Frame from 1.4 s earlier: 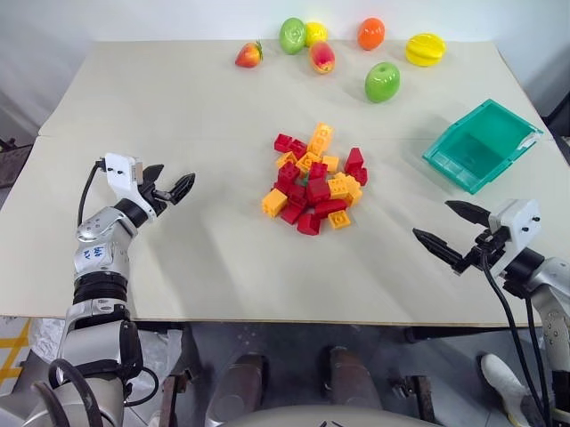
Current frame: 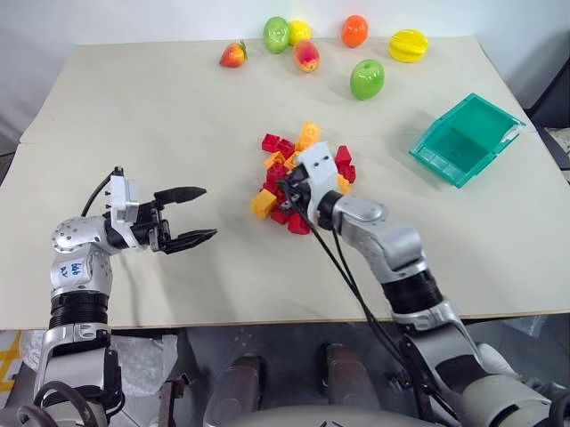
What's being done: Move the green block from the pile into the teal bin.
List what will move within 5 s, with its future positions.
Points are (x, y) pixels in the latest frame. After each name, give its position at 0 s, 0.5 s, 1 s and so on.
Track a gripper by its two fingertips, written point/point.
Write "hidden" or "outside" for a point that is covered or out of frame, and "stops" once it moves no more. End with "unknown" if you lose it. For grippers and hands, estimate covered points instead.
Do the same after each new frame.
green block: hidden (300, 175) (301, 176) (303, 176) (306, 177) (308, 176) (299, 176) (296, 177) (309, 178) (321, 181) (312, 178)
red sloped block: (342, 157) (348, 138) (356, 127) (362, 126) (366, 127) (369, 125) (359, 123) (351, 123) stops
red rectangular block: (347, 173) (391, 166) (423, 186) (435, 210) (439, 212) hidden hidden hidden hidden hidden hidden
long yellow block: (338, 185) hidden hidden (363, 180) (366, 181) (369, 181) (359, 181) (351, 180) (352, 179) (354, 179) hidden
small yellow block: hidden (354, 182) (356, 174) (358, 163) (361, 163) hidden hidden hidden hidden hidden hidden
red and yellow block: hidden (340, 173) hidden (325, 174) (329, 175) (331, 175) (322, 173) (321, 177) (337, 188) (354, 205) (377, 224)
left gripper: (207, 190)/(217, 231) (197, 187)/(211, 228) (192, 185)/(208, 225) (191, 183)/(208, 223) (189, 179)/(205, 219) (193, 178)/(209, 218) (197, 180)/(214, 220) (206, 179)/(223, 219) (223, 175)/(239, 216) (237, 172)/(251, 213) (236, 172)/(251, 213)
right gripper: (290, 181)/(285, 187) (330, 173)/(324, 179) (324, 181)/(319, 186) (324, 184)/(315, 193) (423, 172)/(401, 208) (351, 164)/(339, 199) (308, 162)/(303, 193) (304, 164)/(298, 191) (317, 166)/(309, 193) (328, 169)/(316, 197) (316, 166)/(309, 189)

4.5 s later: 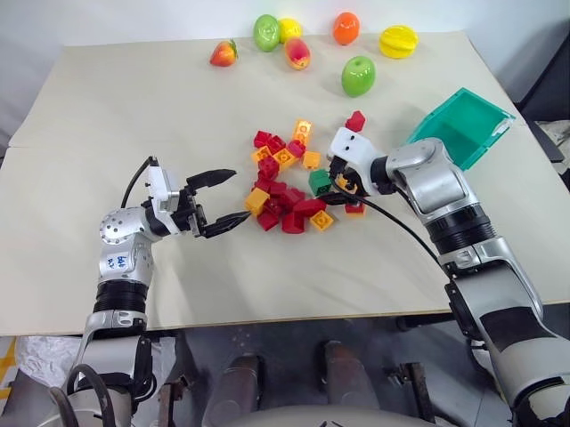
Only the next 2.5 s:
green block: (321, 181) (312, 178) (368, 133) (479, 118) (470, 135) (470, 144)
red sloped block: (354, 123) (353, 122) (369, 124) (359, 122) (361, 123) (367, 125)
long yellow block: (354, 179) hidden (368, 178) (360, 175) (363, 176) (368, 177)
red and yellow block: (354, 205) (377, 224) (387, 227) (381, 225) (384, 226) (387, 226)
left gripper: (237, 172)/(251, 213) (236, 172)/(251, 213) (261, 165)/(275, 206) (297, 147)/(313, 184) (226, 178)/(245, 206) (191, 200)/(212, 225)
right gripper: (328, 169)/(316, 197) (316, 166)/(309, 189) (374, 125)/(366, 148) (476, 107)/(468, 132) (436, 161)/(421, 192) (427, 189)/(411, 224)

